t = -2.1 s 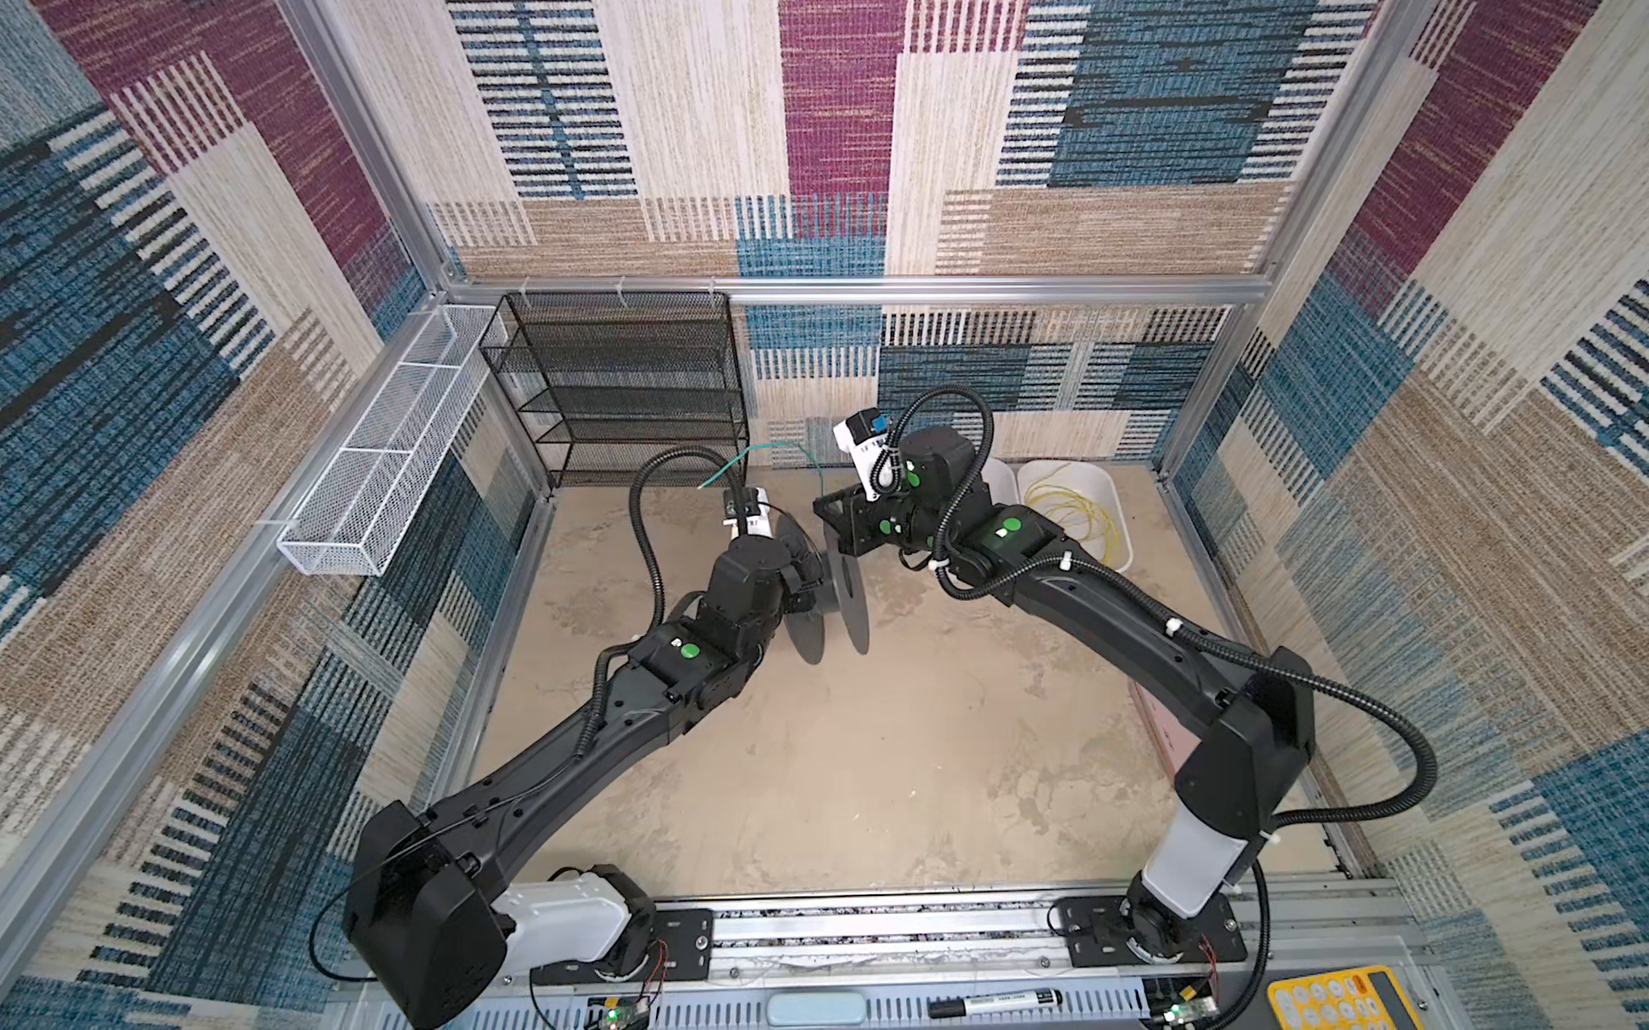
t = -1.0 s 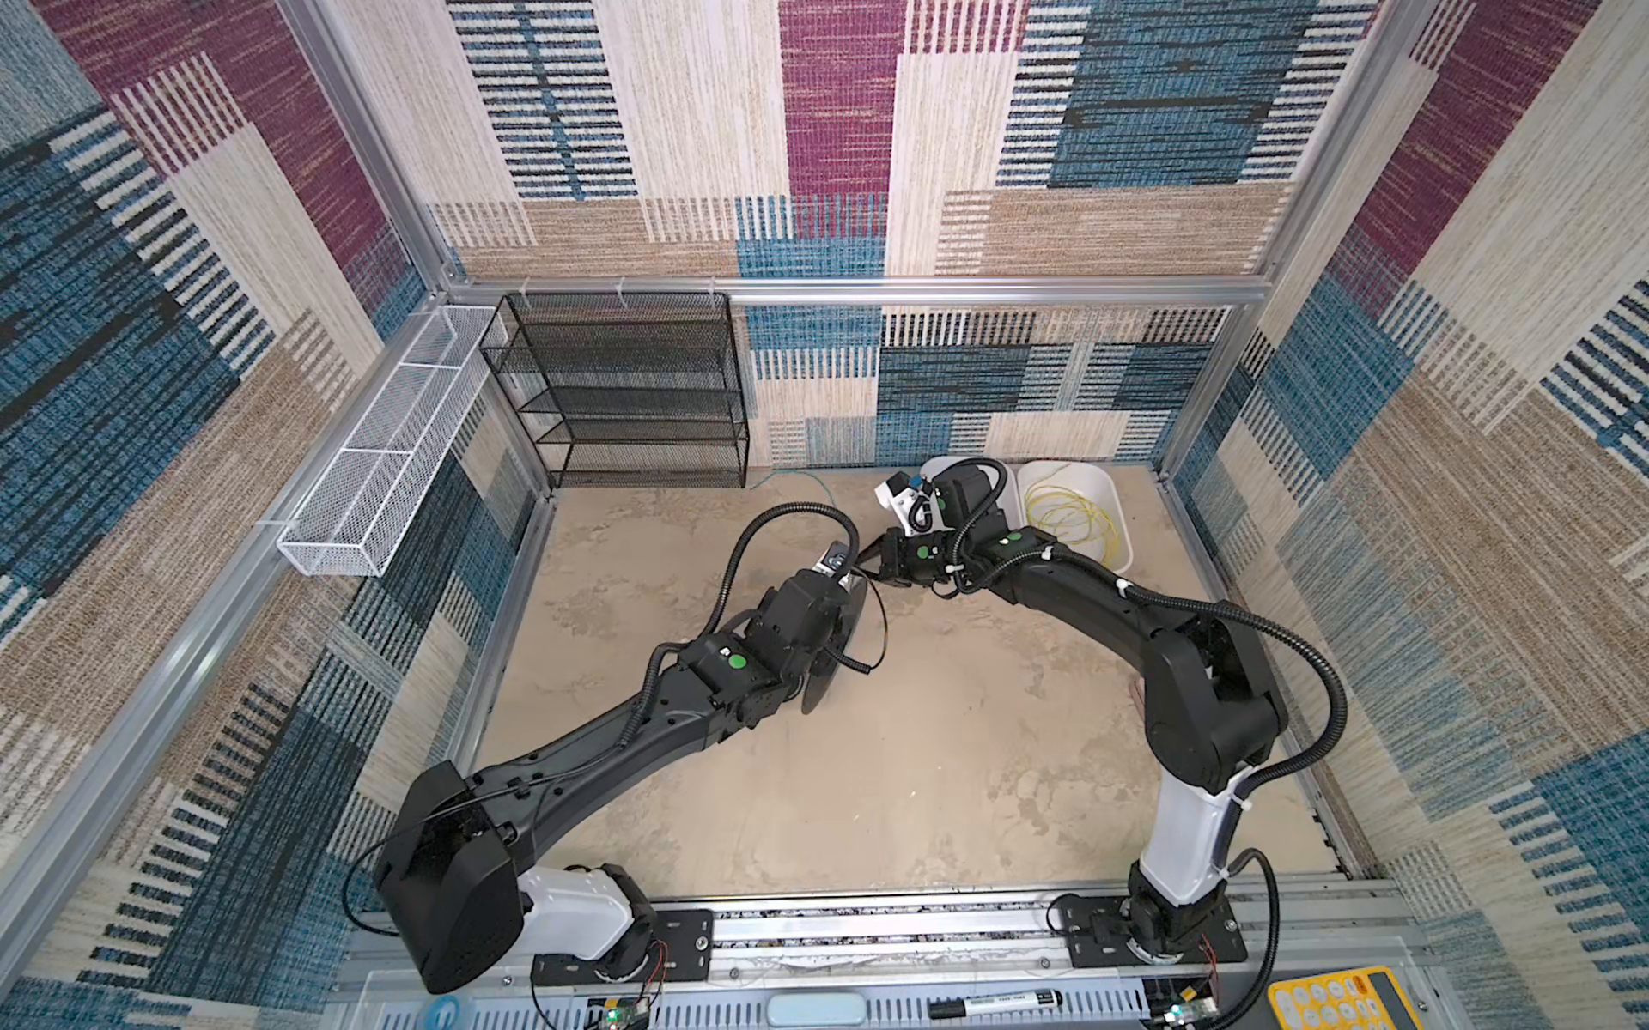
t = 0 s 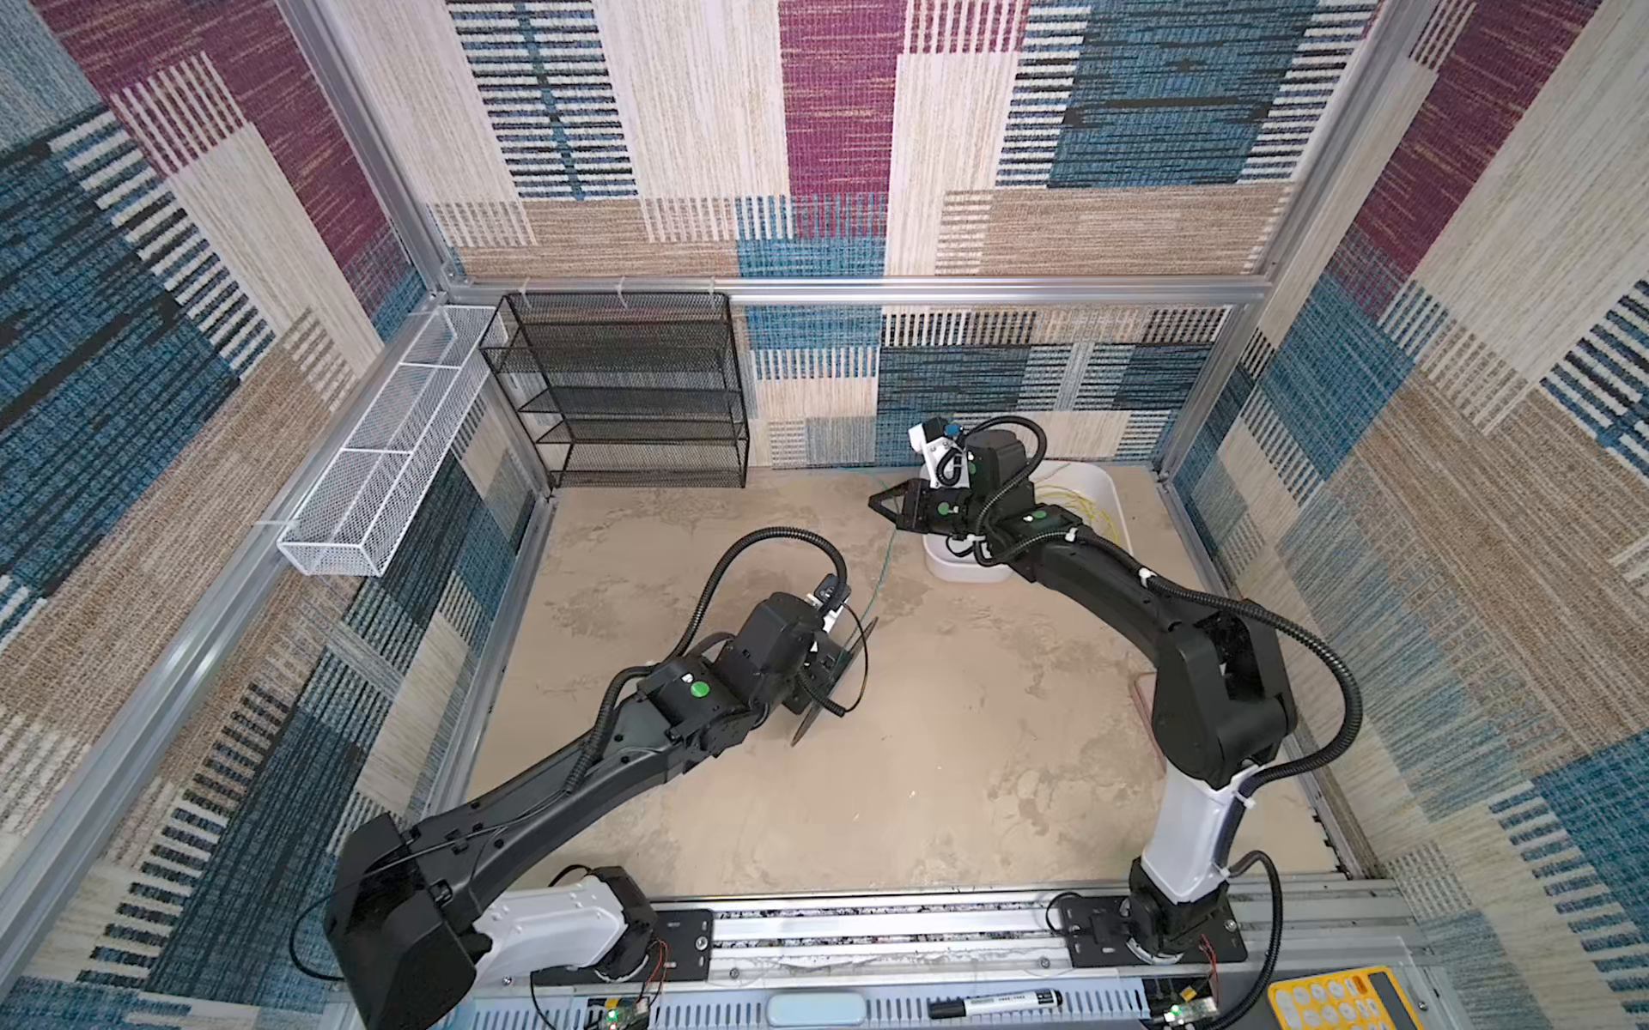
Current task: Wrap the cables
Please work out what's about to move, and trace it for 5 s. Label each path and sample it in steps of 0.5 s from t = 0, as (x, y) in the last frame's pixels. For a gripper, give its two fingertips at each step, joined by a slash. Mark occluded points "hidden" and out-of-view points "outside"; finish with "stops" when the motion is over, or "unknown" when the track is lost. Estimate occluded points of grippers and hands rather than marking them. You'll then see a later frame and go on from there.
thin green cable: (871, 595) (860, 614) (854, 639) (856, 657) stops
robot's left gripper: (803, 642)/(806, 644) (797, 651)/(800, 654) (796, 674)/(798, 677) (805, 663)/(808, 666) (809, 656)/(811, 659) stops
robot's right gripper: (873, 498)/(874, 498) (869, 513)/(870, 514) (875, 565)/(878, 567) (886, 554)/(891, 557) (927, 553)/(935, 556) (872, 543)/(879, 543) (862, 591)/(872, 589) (859, 610)/(868, 607) stops

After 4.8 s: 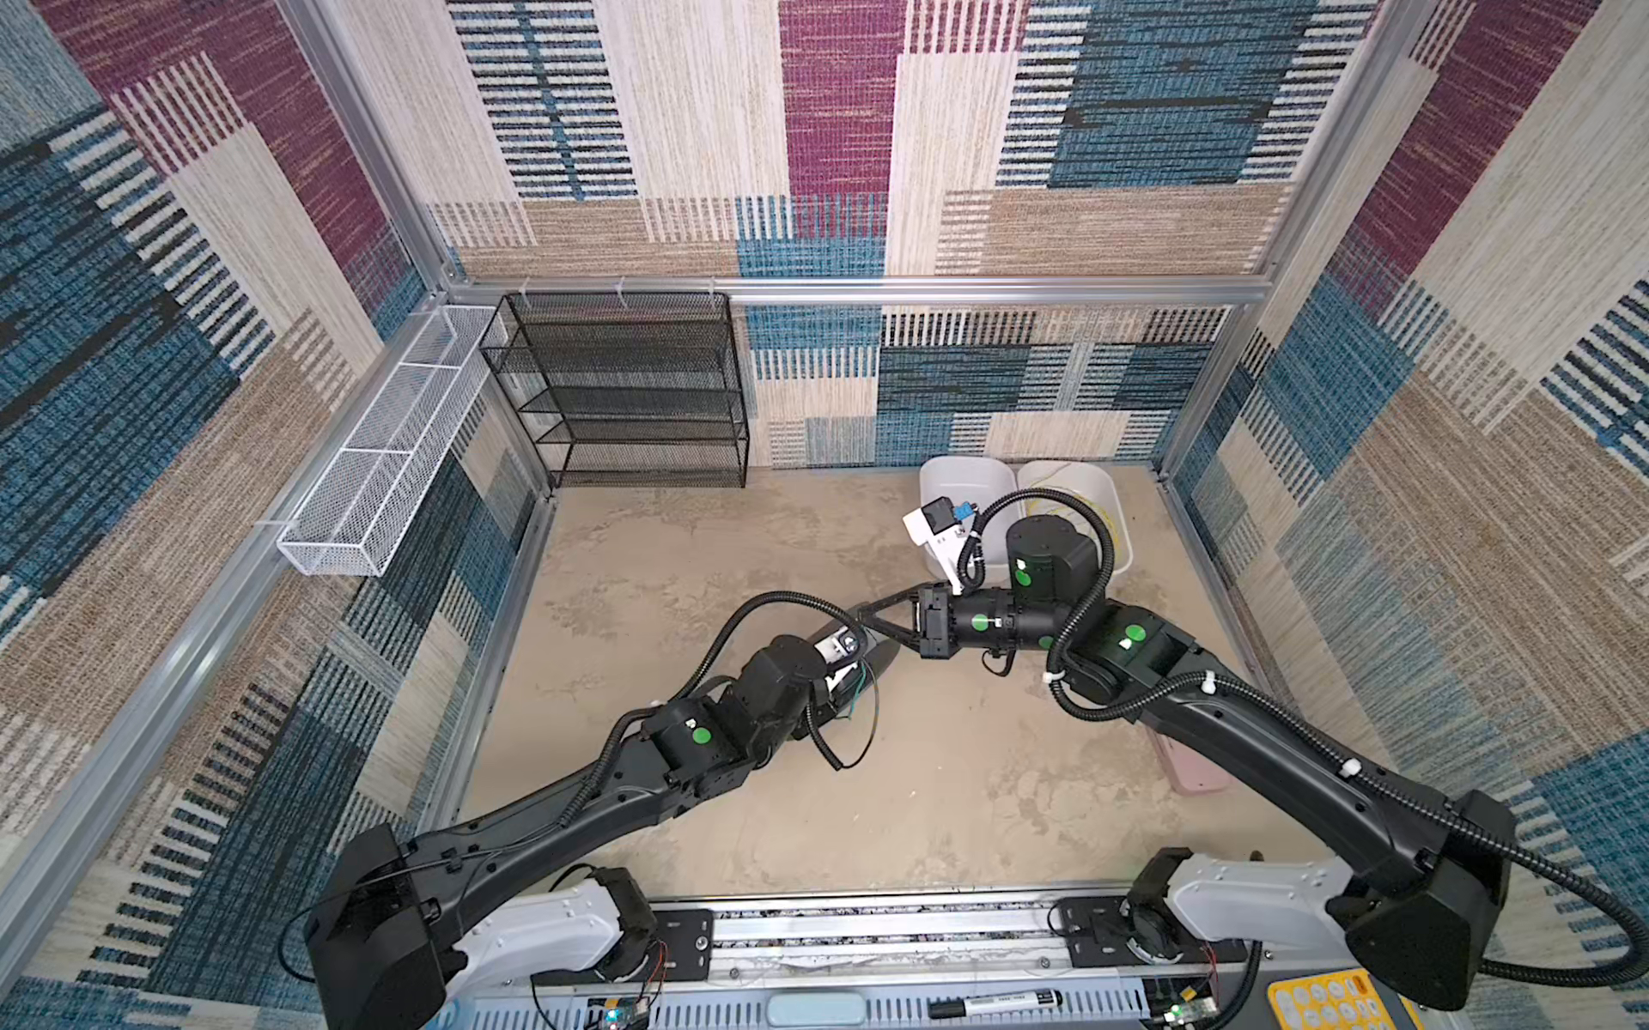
dark gray spool: (837, 667) (837, 667) (824, 680) (820, 686) (830, 682) (844, 674) (846, 626) (838, 557) (821, 526) (820, 535) (830, 587)
thin green cable: (856, 664) (861, 662) (891, 649) (879, 635) (883, 637) (892, 647) (859, 615) (846, 567) (836, 549) (826, 546) (830, 585)
robot's left gripper: (818, 654)/(820, 657) (817, 655)/(819, 658) (805, 661)/(808, 664) (792, 674)/(795, 677) (799, 668)/(802, 672) (814, 666)/(817, 669) (793, 608)/(797, 610) (780, 536)/(783, 536) (765, 528)/(768, 526) (769, 522)/(773, 521) (804, 555)/(808, 554)
robot's right gripper: (858, 617)/(860, 616) (869, 612)/(870, 612) (943, 538)/(944, 538) (979, 490)/(980, 491) (989, 468)/(990, 469) (987, 500)/(987, 501) (987, 523)/(988, 524) (957, 565)/(958, 566) (949, 579)/(950, 579) (887, 564)/(888, 564) (843, 537)/(845, 537)

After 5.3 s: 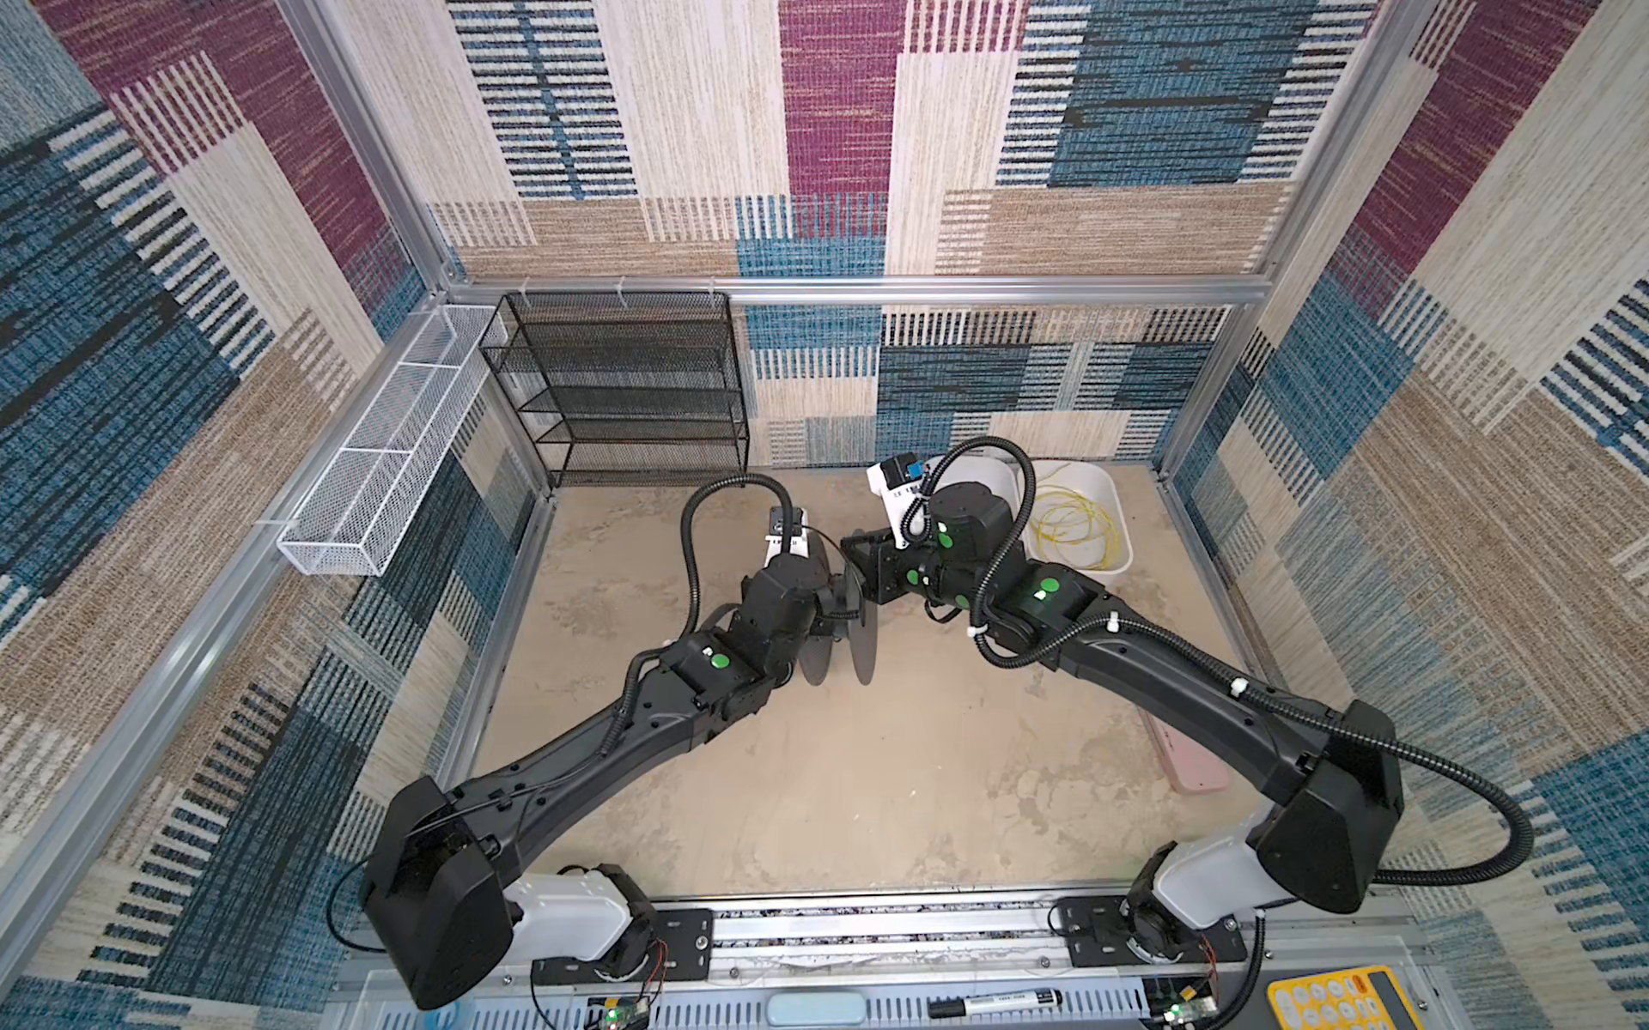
dark gray spool: (835, 618) (834, 626) (831, 647) (829, 660) (822, 629) (861, 602) (867, 637) stops
robot's left gripper: (805, 573)/(809, 573) (814, 585)/(818, 586) (820, 636)/(823, 639) (826, 643)/(828, 646) (844, 618)/(845, 621) (896, 619)/(896, 621) (905, 655)/(904, 674) (890, 667)/(900, 725) (814, 645)/(865, 712) (760, 646)/(821, 700) (621, 620)/(701, 621)
robot's right gripper: (844, 540)/(845, 540) (850, 547)/(852, 546) (867, 488)/(868, 488) (885, 501)/(886, 501) (933, 531)/(963, 529) (975, 560)/(1018, 565) (984, 563)/(1027, 569) (984, 561)/(1030, 569) (1013, 540)/(1065, 547) (1042, 576)/(1105, 583) (1035, 594)/(1109, 581)

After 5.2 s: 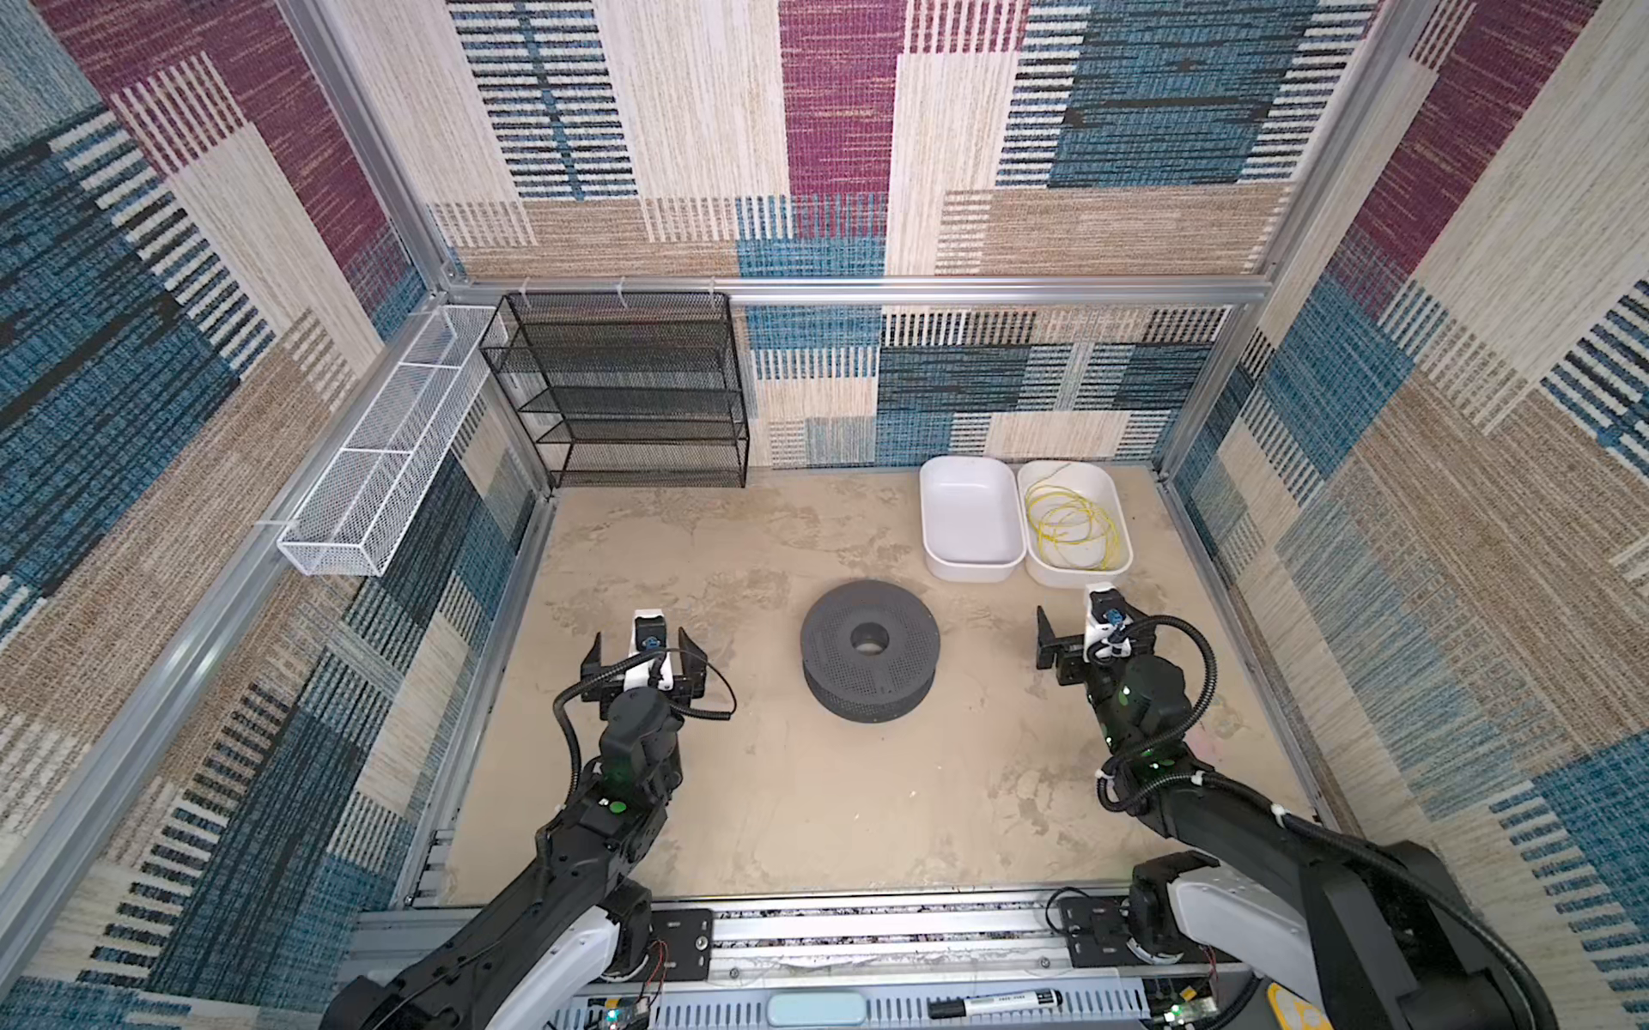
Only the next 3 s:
robot's left gripper: (602, 637)/(678, 632) (609, 653)/(676, 649) (628, 609)/(690, 612) stops
robot's right gripper: (1039, 610)/(1110, 598) (1048, 625)/(1118, 619) (1071, 594)/(1139, 599) stops

